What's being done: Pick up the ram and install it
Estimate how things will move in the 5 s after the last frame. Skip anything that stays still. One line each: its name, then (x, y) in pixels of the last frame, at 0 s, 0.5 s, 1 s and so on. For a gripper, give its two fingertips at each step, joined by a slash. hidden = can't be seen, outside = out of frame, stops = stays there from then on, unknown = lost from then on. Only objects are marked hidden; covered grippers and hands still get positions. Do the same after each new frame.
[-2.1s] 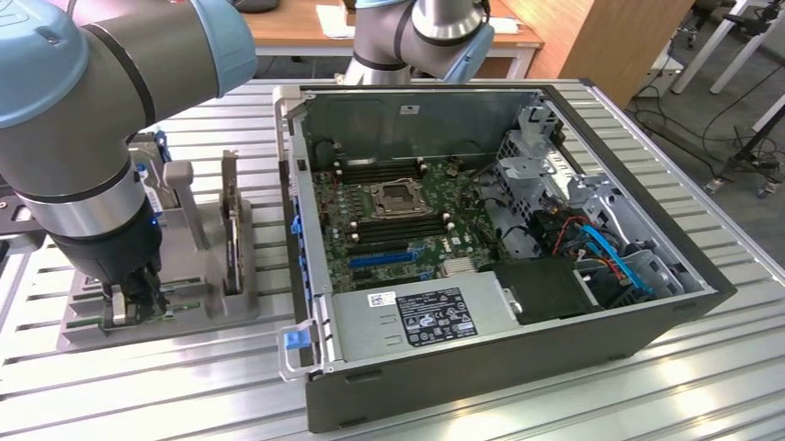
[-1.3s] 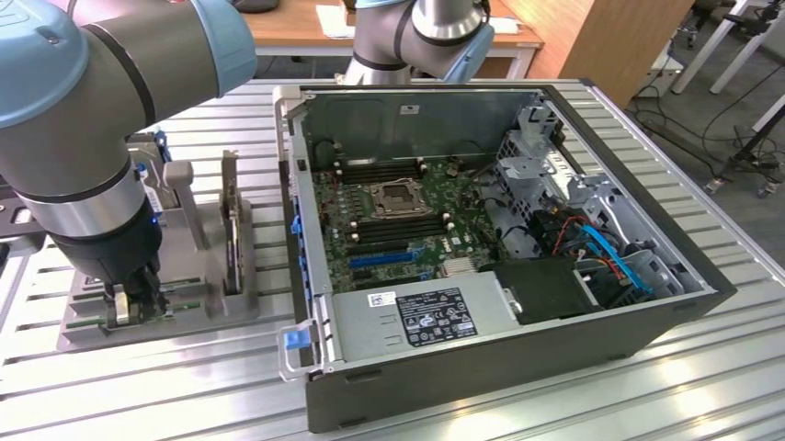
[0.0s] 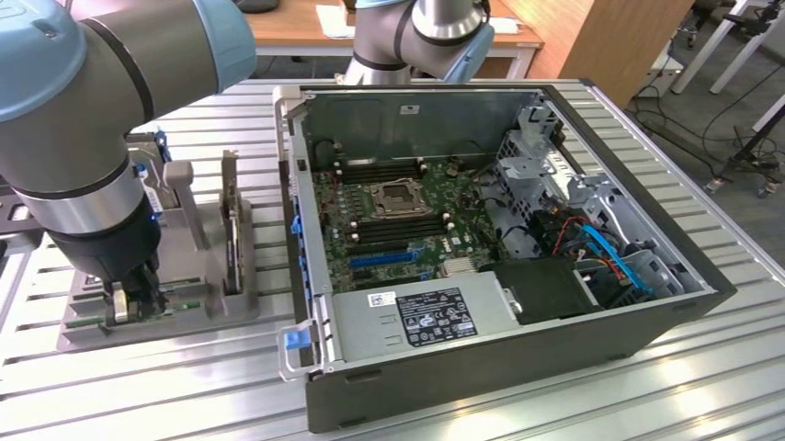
green RAM stick: (133, 315) (131, 313) (129, 311) (128, 309) (126, 306) (123, 303) (121, 300) (117, 295) (114, 291) (111, 286) (108, 282)
gripper: (151, 300)/(151, 300) (149, 297)/(149, 298) (147, 294)/(147, 295) (145, 292)/(145, 292) (142, 288)/(142, 289) (139, 284)/(139, 284) (136, 279)/(136, 280) (132, 275)/(132, 275) (129, 271)/(129, 271) (126, 267)/(126, 267) (124, 263)/(123, 263)

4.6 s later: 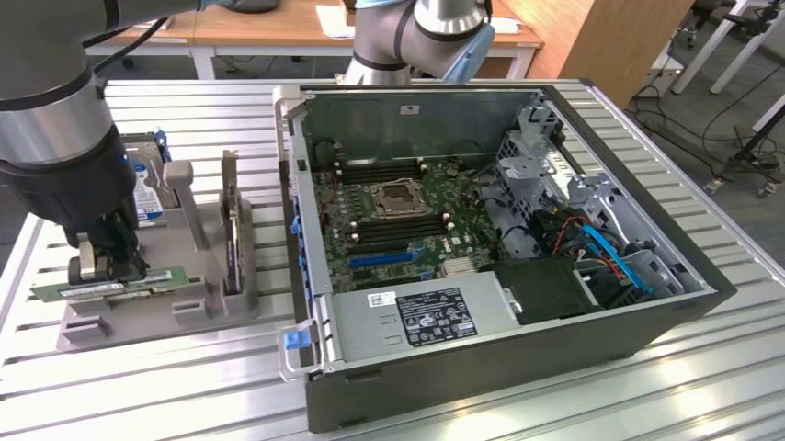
green RAM stick: (110, 285) (107, 282) (104, 278) (100, 274) (97, 269) (94, 265) (90, 260) (86, 256) (83, 251) (79, 245) (75, 238)
gripper: (126, 266)/(126, 266) (123, 262)/(123, 262) (120, 258)/(120, 258) (117, 253)/(116, 253) (113, 249)/(113, 249) (110, 245)/(110, 245) (107, 240)/(107, 241) (104, 236)/(104, 236) (101, 231)/(100, 232) (97, 226)/(96, 226) (91, 219)/(91, 219)

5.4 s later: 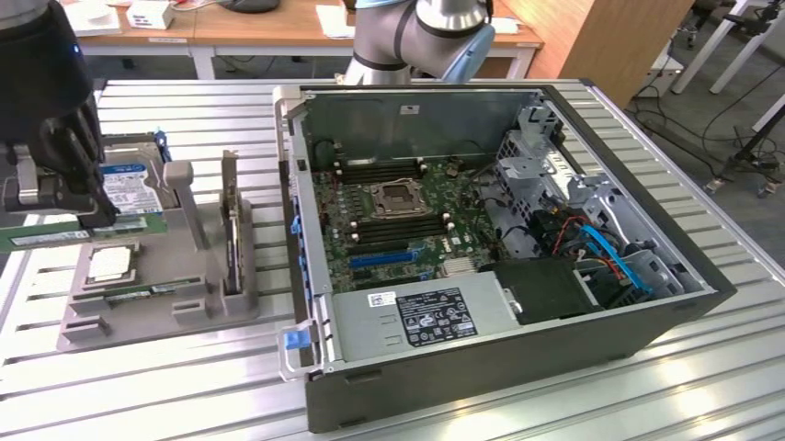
green RAM stick: (71, 233) (67, 226) (61, 216) (56, 208) (51, 201) (50, 200) (51, 200) (57, 199) (65, 198) (77, 197) (91, 197)
gripper: (87, 213)/(87, 213) (81, 205)/(81, 205) (75, 196)/(74, 196) (68, 187)/(68, 187) (64, 180)/(63, 181) (63, 180)/(63, 180) (63, 180)/(63, 180) (68, 180)/(68, 180) (78, 180)/(77, 181) (88, 180)/(88, 181) (100, 180)/(99, 181)

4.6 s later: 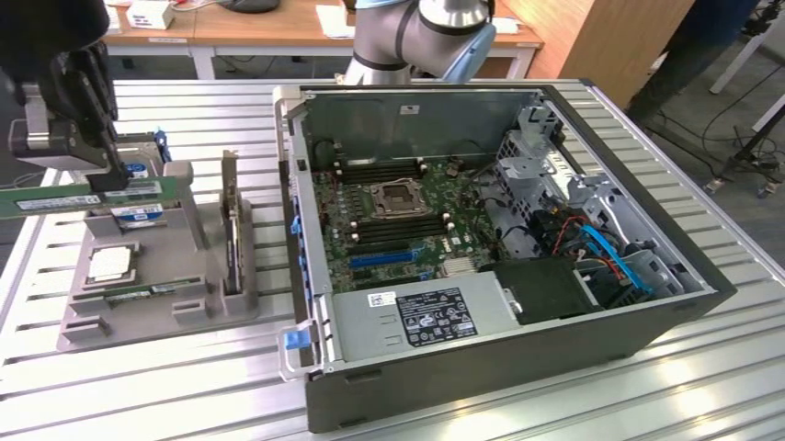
green RAM stick: (80, 197) (94, 196) (106, 196) (116, 195) (128, 194) (140, 193) (152, 192) (164, 191) (176, 190) (188, 189) (198, 187)
gripper: (90, 180)/(90, 181) (102, 180)/(102, 181) (112, 180)/(112, 181) (122, 180)/(121, 181) (131, 181)/(131, 181) (141, 181)/(141, 181) (152, 181)/(151, 181) (162, 181)/(161, 181) (171, 181)/(171, 181) (181, 181)/(181, 182) (191, 181)/(190, 182)

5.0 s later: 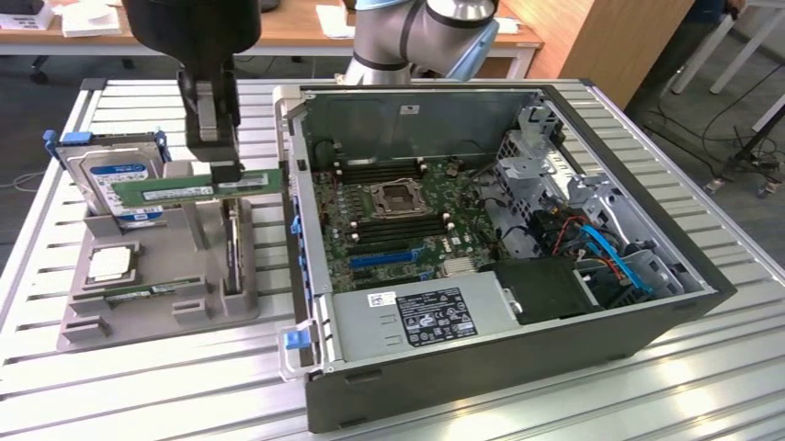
green RAM stick: (198, 187) (211, 187) (222, 186) (232, 186) (242, 185) (254, 184) (270, 182) (283, 181) (296, 180) (309, 179) (322, 178)
gripper: (191, 181)/(190, 182) (200, 181)/(200, 182) (211, 181)/(211, 182) (221, 181)/(221, 182) (231, 182)/(231, 182) (244, 182)/(244, 182) (256, 182)/(256, 182) (270, 182)/(269, 182) (282, 182)/(282, 183) (294, 182)/(294, 183) (307, 182)/(307, 183)

